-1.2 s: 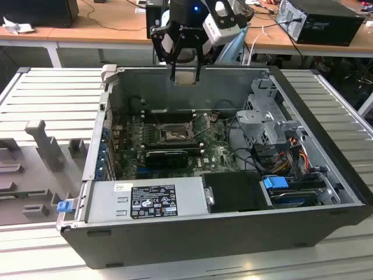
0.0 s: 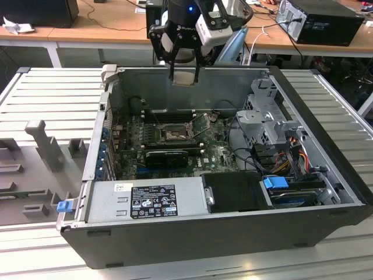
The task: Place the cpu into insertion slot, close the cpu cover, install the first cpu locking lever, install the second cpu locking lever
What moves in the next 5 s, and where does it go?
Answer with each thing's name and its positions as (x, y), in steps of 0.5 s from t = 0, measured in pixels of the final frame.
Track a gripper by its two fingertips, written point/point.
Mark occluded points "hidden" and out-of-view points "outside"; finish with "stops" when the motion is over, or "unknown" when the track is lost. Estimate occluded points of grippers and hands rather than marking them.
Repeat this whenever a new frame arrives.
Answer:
gripper: (194, 82)/(174, 80) (195, 82)/(174, 80) (195, 84)/(176, 79) (196, 85)/(177, 79) (196, 85)/(178, 79) (196, 86)/(178, 79) (196, 86)/(179, 79) (197, 87)/(180, 78) stops

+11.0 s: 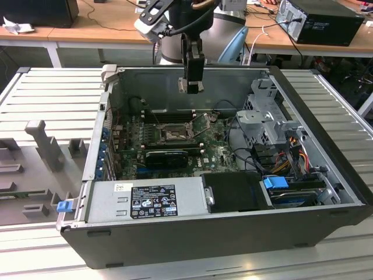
silver square CPU: (191, 85) (190, 89) (189, 92) (188, 94) (188, 97) (187, 99) (186, 103) (184, 107) (183, 110) (182, 114) (182, 117)
gripper: (192, 95)/(189, 82) (191, 98)/(188, 86) (190, 101)/(188, 88) (190, 103)/(187, 91) (189, 105)/(187, 93) (188, 108)/(186, 96) (187, 111)/(185, 99) (185, 116)/(184, 103) (184, 118)/(183, 106) (183, 122)/(182, 109) (183, 126)/(181, 113)

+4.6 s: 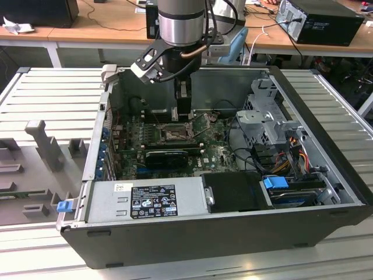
silver square CPU: (182, 114) (181, 118) (181, 121) (180, 124) (179, 127) (179, 129) (178, 129) (178, 130) stops
metal CPU socket cover: (199, 125) (199, 125) (199, 125) (199, 125) (199, 125) (199, 125) (195, 123) (192, 123) stops
gripper: (183, 122)/(182, 110) (182, 126)/(180, 114) (181, 129)/(179, 117) (180, 133)/(178, 120) (180, 136)/(178, 123) (179, 137)/(177, 124) (179, 138)/(177, 126) (178, 137)/(176, 125) (177, 140)/(176, 127) stops

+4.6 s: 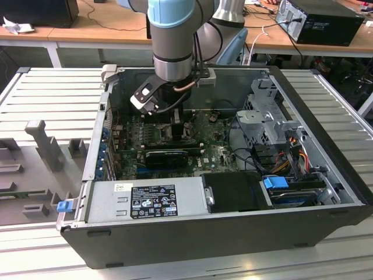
gripper: (177, 141)/(175, 129) (176, 140)/(174, 129) (176, 140)/(175, 129) (176, 140)/(175, 128) (176, 140)/(175, 129) (176, 141)/(175, 127) (177, 141)/(176, 128) (177, 140)/(176, 129) (178, 140)/(176, 126) (178, 137)/(176, 124) (177, 133)/(177, 128)

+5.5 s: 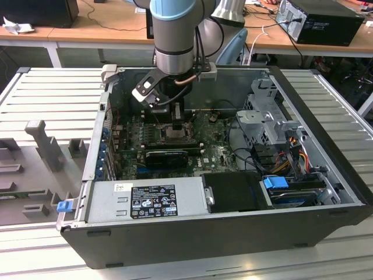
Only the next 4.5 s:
gripper: (177, 130)/(177, 130) (177, 129)/(177, 129) (177, 126)/(177, 126) (178, 124)/(178, 123) (179, 123)/(179, 123) (185, 123)/(185, 123) (186, 119)/(186, 119) (192, 117)/(192, 116) (197, 115)/(197, 115) (207, 115)/(207, 114)

